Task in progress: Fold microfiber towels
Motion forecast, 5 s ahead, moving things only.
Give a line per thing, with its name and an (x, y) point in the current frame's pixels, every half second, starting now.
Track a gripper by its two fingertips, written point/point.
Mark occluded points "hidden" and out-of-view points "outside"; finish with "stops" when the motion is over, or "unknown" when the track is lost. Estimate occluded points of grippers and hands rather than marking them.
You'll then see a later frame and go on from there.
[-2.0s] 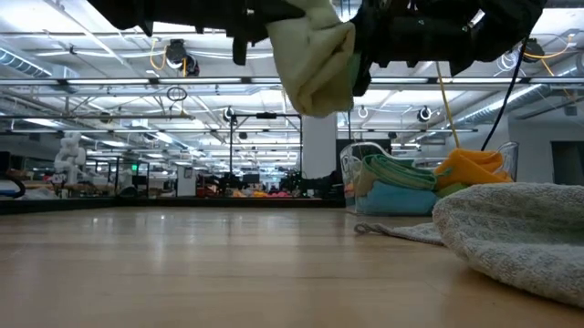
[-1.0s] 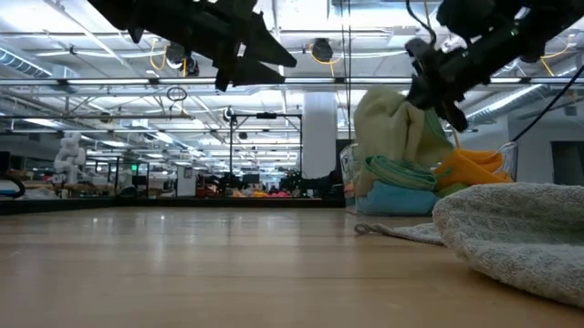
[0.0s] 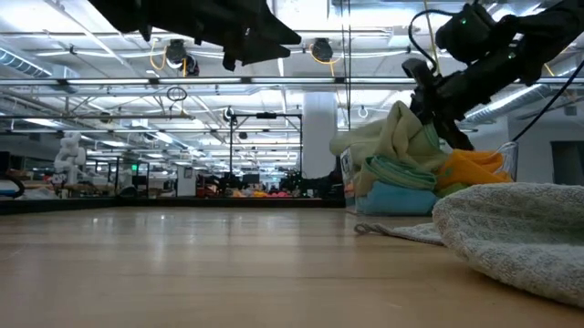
pale yellow microfiber towel: (394, 144) (397, 147) (398, 147) (398, 147) (395, 152) (391, 156) (389, 157) (387, 156) (382, 157) (378, 159) (372, 161)
clear plastic bin of colored towels: (429, 180) (429, 180) (429, 180) (429, 180) (429, 180) (426, 180) (421, 180) (419, 180) (416, 180) (413, 180) (407, 180)
robot's left gripper: (291, 51)/(300, 40) (286, 69)/(295, 60) (280, 91)/(288, 85) (275, 104)/(283, 97) (279, 98)/(286, 88) (275, 98)/(284, 91) (276, 97)/(285, 89) (283, 82)/(292, 73) (280, 88)/(289, 81) (280, 90)/(289, 83) (293, 123)/(302, 120)
robot's right gripper: (391, 136)/(393, 139) (397, 144)/(409, 157) (397, 124)/(409, 133) (413, 118)/(423, 122) (421, 127)/(421, 127) (403, 179)/(403, 179) (416, 152)/(416, 152) (397, 131)/(397, 131) (377, 184)/(377, 184) (393, 137)/(393, 137) (385, 163)/(385, 163)

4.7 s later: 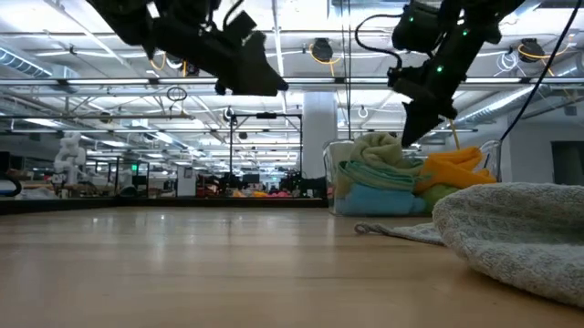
pale yellow microfiber towel: (376, 159) (369, 162) (366, 162) (363, 161) (361, 160) stops
clear plastic bin of colored towels: (412, 180) (404, 180) (400, 179) (398, 179) stops
gray waffle-weave towel: (516, 237) (516, 237) (516, 237) (516, 237) (516, 237) (516, 237) (516, 237) (516, 237) (516, 237) (502, 226) (449, 209)
robot's left gripper: (277, 93)/(287, 88) (305, 138)/(314, 137) (317, 148)/(326, 148) (311, 153)/(320, 154) (314, 154)/(323, 154) (309, 126)/(317, 126) (328, 111)/(334, 109) (353, 131)/(361, 130) (369, 221)/(377, 231) (371, 194)/(371, 195) (326, 27)/(326, 27)
robot's right gripper: (405, 145)/(405, 145) (373, 176)/(373, 176) (372, 186)/(372, 186) (370, 137)/(370, 137) (349, 161)/(349, 161) (352, 156)/(352, 156) (381, 113)/(381, 113) (409, 80)/(409, 81) (432, 78)/(431, 80) (435, 120)/(432, 128) (449, 112)/(437, 124)

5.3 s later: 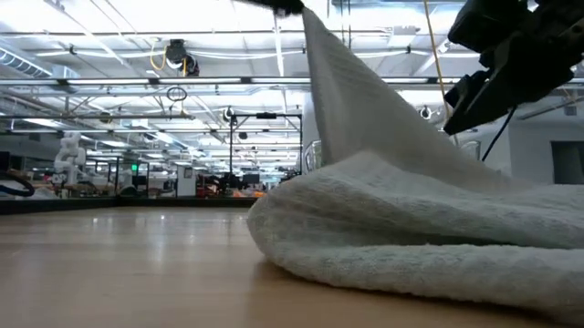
gray waffle-weave towel: (406, 205) (343, 187) (279, 169) (223, 158) (195, 172) (174, 186) (191, 192) (228, 187) (239, 181) (248, 177) (249, 177)
robot's left gripper: (301, 6)/(301, 6) outside outside outside outside (15, 47)/(14, 47) (14, 109)/(6, 106) (161, 86)/(160, 83) (260, 109)/(264, 104) (289, 106)/(286, 98) (300, 116)/(298, 109)
robot's right gripper: (466, 118)/(449, 130) (477, 145)/(444, 162) (466, 186)/(434, 196) (380, 159)/(379, 160) (351, 166)/(351, 172) (338, 220)/(343, 223) (323, 166)/(323, 166) (333, 83)/(333, 84) (334, 61)/(334, 61) stops

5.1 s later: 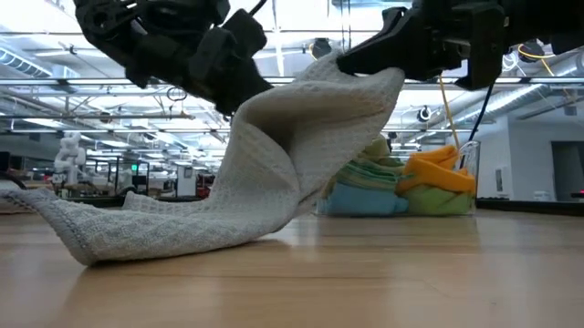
gray waffle-weave towel: (249, 178) (250, 179) (256, 193) (261, 205) (267, 213) (269, 212) (269, 205) (266, 203) (265, 205) (265, 205) (268, 208)
robot's left gripper: (301, 119)/(298, 112) (301, 107)/(301, 107) (262, 88)/(262, 88) (260, 182)/(261, 178) (245, 204)/(242, 199) (255, 181)/(254, 180) (270, 148)/(269, 148) (262, 143)/(261, 143) (252, 157)/(251, 156) (252, 156)/(250, 155) (251, 165)/(250, 164)
robot's right gripper: (335, 66)/(335, 66) (336, 69)/(336, 69) (344, 87)/(342, 86) (411, 154)/(410, 154) (482, 196)/(474, 198) (403, 141)/(395, 154) (368, 166)/(365, 173) (369, 193)/(363, 195) (357, 180)/(354, 184) (350, 188)/(347, 193) (366, 197)/(366, 198)

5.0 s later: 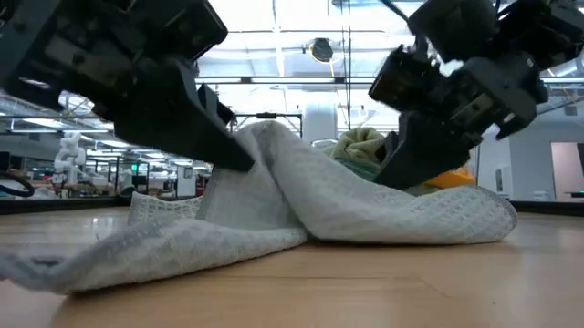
gray waffle-weave towel: (268, 208) (287, 213) (315, 191) (319, 191) (323, 191) (299, 162) (268, 124) (254, 113) (250, 120) (247, 126) (254, 175)
robot's left gripper: (251, 165)/(250, 164) (255, 193)/(252, 191) (196, 203)/(167, 183) (82, 135)/outside (112, 209)/outside (169, 252)/(142, 280) outside outside outside outside outside
robot's right gripper: (366, 197)/(366, 198) (384, 133)/(384, 133) (424, 94)/(424, 94) (417, 85)/(417, 85) (416, 83)/(416, 83) (416, 82)/(416, 82) outside outside outside outside (416, 15)/(416, 15)

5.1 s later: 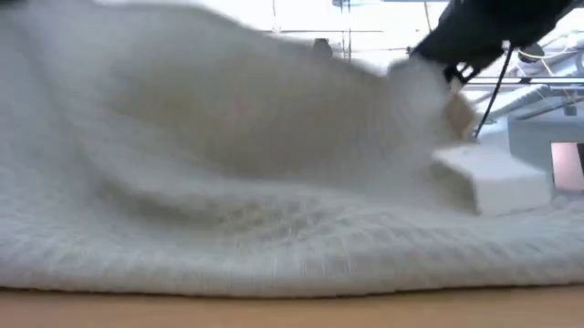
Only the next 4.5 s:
gray waffle-weave towel: (255, 187) (265, 224) (274, 228) (277, 231) (282, 234) (287, 237) stops
robot's left gripper: outside (69, 126)/(69, 126) (94, 167)/(94, 167) (101, 169)/(101, 170) (102, 172)/(104, 174) (106, 148)/(102, 142) (97, 170)/(78, 165) (208, 133)/(201, 120) (429, 91)/(480, 70) (515, 177)/outside
robot's right gripper: (415, 52)/(415, 52) (406, 154)/(406, 154) (399, 166)/(399, 166) (401, 174)/(401, 174) (398, 174)/(399, 176) (442, 135)/(428, 147) (460, 139)/(441, 153) (454, 182)/(435, 186) (504, 173)/(479, 172) (540, 150)/(511, 156)

